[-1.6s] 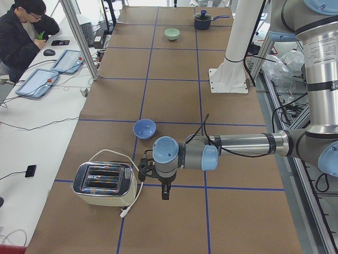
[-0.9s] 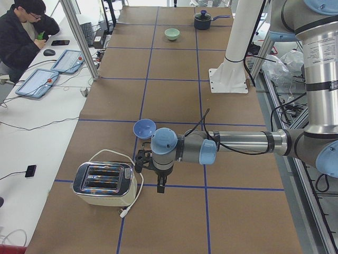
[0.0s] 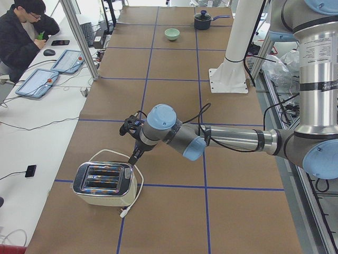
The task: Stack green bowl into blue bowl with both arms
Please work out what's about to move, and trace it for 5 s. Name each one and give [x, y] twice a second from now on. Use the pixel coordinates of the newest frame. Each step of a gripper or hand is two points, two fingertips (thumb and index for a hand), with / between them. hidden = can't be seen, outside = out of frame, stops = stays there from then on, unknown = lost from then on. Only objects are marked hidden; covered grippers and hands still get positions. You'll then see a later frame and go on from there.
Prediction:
blue bowl: hidden hidden [145, 129] [145, 129] [145, 129] [145, 129] [144, 106] [149, 91] [156, 82] [162, 74] [162, 74]
robot's left gripper: [132, 161]/[143, 146] [130, 149]/[139, 134] [138, 145]/[142, 131] [136, 144]/[140, 132] [140, 141]/[143, 134] [142, 137]/[142, 137] [141, 117]/[141, 116] [151, 89]/[151, 89] [158, 79]/[158, 78] [161, 80]/[161, 80] [161, 81]/[161, 80]
robot's right gripper: [166, 6]/[164, 1] [160, 12]/[158, 8] [158, 22]/[157, 18] stops

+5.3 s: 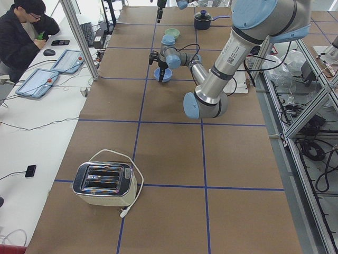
green bowl: [172, 34] [172, 34] [172, 34] [172, 34] [172, 34] [172, 34] [172, 34] [169, 40] [162, 49] [157, 58] [159, 63]
robot's left gripper: [160, 82]/[161, 77] [152, 82]/[154, 73] [136, 101]/[143, 91] [118, 143]/[130, 129] [118, 182]/[134, 165] [119, 187]/[135, 169] [120, 188]/[136, 170] [123, 190]/[138, 172] [125, 192]/[141, 173] [127, 194]/[142, 175] [130, 196]/[145, 177]
robot's right gripper: [158, 24]/[157, 20] [159, 24]/[159, 19] [165, 23]/[164, 18] [168, 25]/[166, 21] [169, 30]/[168, 26] [170, 31]/[170, 29] [171, 31]/[171, 31] [167, 32]/[167, 31] [155, 41]/[155, 41] [159, 58]/[159, 57] [164, 66]/[164, 65]

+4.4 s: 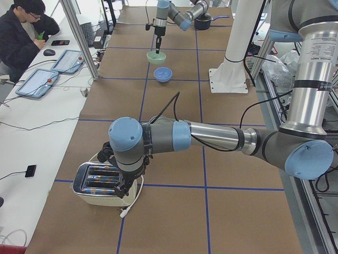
green bowl: [156, 57] [159, 62] [161, 68] [164, 73] stops
robot's left gripper: [127, 193]/[142, 174] [130, 196]/[145, 177] [131, 196]/[145, 177] [130, 196]/[145, 177] [131, 197]/[146, 178] [132, 198]/[146, 178] [135, 195]/[141, 173] [136, 190]/[139, 168] [139, 188]/[144, 169] [151, 195]/[155, 176] [153, 194]/[156, 174]
robot's right gripper: [157, 55]/[157, 55] [163, 65]/[163, 65] [164, 68]/[164, 67] [164, 68]/[164, 68] [164, 69]/[164, 67] [153, 60]/[154, 54] [143, 36]/[143, 30] [151, 20]/[150, 15] [165, 9]/[165, 4] [171, 7]/[171, 1] [171, 6]/[171, 1]

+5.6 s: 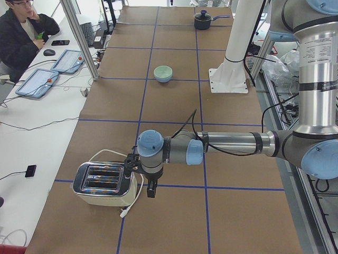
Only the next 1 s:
hand on the left: [41, 39]/[44, 41] [35, 37]/[39, 37] [26, 35]/[30, 34]
hand on the right: [30, 15]/[32, 10] [31, 8]/[30, 3] [36, 10]/[36, 5]

